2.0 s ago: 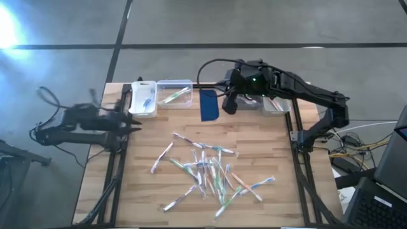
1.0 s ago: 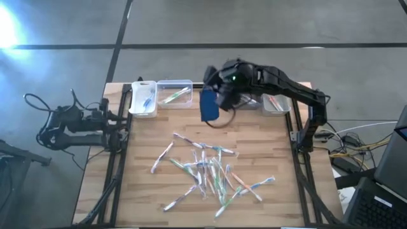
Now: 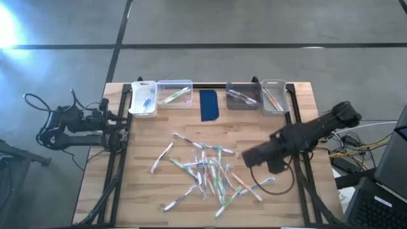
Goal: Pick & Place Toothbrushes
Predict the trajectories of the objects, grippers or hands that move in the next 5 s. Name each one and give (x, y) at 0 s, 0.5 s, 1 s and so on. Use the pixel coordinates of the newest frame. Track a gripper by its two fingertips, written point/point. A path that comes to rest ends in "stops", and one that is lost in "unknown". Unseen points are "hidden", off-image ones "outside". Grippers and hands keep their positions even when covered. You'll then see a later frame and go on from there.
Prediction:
orange toothbrush: (246, 187) (246, 187) (246, 187) (246, 187) (246, 187) (246, 188) (247, 187) (250, 176) (258, 150) (262, 119) (269, 93)
robot's right gripper: (257, 157)/(257, 157) (249, 178)/(247, 180) (244, 179)/(237, 183) (241, 180)/(235, 184) (242, 179)/(237, 182) (241, 180)/(239, 181) (239, 180)/(239, 180) (247, 176)/(247, 176) (244, 146)/(244, 145) (252, 116)/(252, 116) (273, 97)/(273, 97)

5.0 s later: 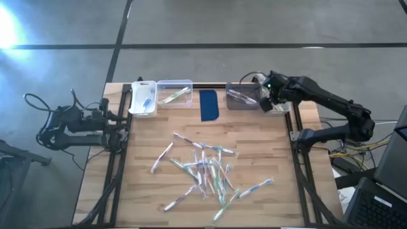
robot's right gripper: (273, 97)/(273, 97) (282, 97)/(282, 97) (283, 99)/(283, 99) (281, 101)/(281, 101) (280, 103)/(280, 103) (280, 103)/(280, 103) (279, 103)/(281, 102) (278, 103)/(282, 100) (276, 89)/(280, 86) (269, 72)/(271, 71) (263, 77)/(264, 77)

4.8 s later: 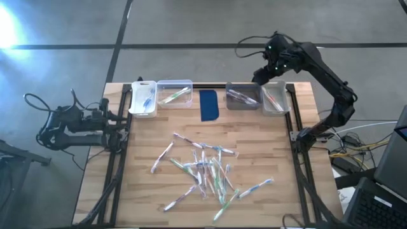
robot's right gripper: (266, 74)/(267, 73) (257, 84)/(258, 83) (246, 100)/(246, 99) (217, 130)/(217, 129) (204, 158)/(204, 158) (202, 174)/(202, 174) (201, 174)/(206, 173) (199, 173)/(206, 172) (201, 173)/(206, 173) (202, 173)/(203, 173) (200, 171)/(201, 171)

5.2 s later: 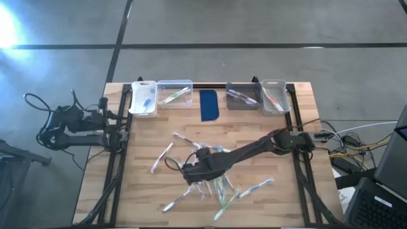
purple toothbrush: (202, 163) (203, 144) (220, 111) (237, 96) (245, 90) (247, 91) (246, 92) (244, 94) (243, 95) stops
robot's right gripper: (199, 168)/(200, 168) (206, 146)/(207, 146) (224, 116)/(224, 116) (246, 91)/(247, 90) (255, 89)/(256, 89) (253, 91)/(254, 90) (252, 92)/(252, 91) (247, 95)/(247, 94) (247, 97)/(247, 97) (246, 97)/(247, 96) (246, 98)/(247, 93)

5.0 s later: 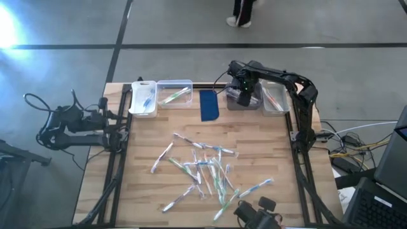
robot's left gripper: (134, 120)/(134, 124) (134, 120)/(134, 124) (134, 120)/(134, 124) (134, 120)/(134, 124) (134, 120)/(134, 124) (134, 120)/(134, 124) (134, 120)/(134, 124) (134, 120)/(134, 124) (134, 119)/(134, 123) (133, 112)/(133, 116) (131, 93)/(131, 98)
robot's right gripper: (246, 98)/(247, 93) (244, 86)/(247, 81) (246, 70)/(247, 70) (254, 86)/(254, 86) (264, 101)/(264, 100) (276, 111)/(276, 111) (285, 115)/(285, 115) (289, 115)/(289, 114) stops

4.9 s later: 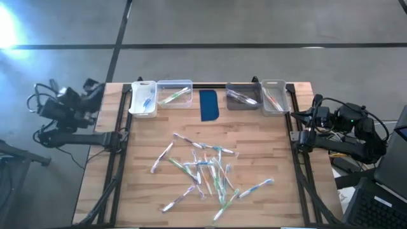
green toothbrush: (184, 169) (184, 169) (184, 169) (184, 169) (184, 169) (184, 169) (184, 168) (183, 167) (183, 165) (187, 149) (193, 120)
robot's left gripper: (119, 86)/(118, 90) (166, 126)/(165, 130) (171, 145)/(169, 150) (174, 156)/(170, 161) (180, 164)/(177, 169) (183, 166)/(180, 170) (184, 165)/(183, 168) (182, 166)/(181, 167) (178, 164)/(177, 165) (190, 157)/(190, 157) (194, 123)/(194, 123)

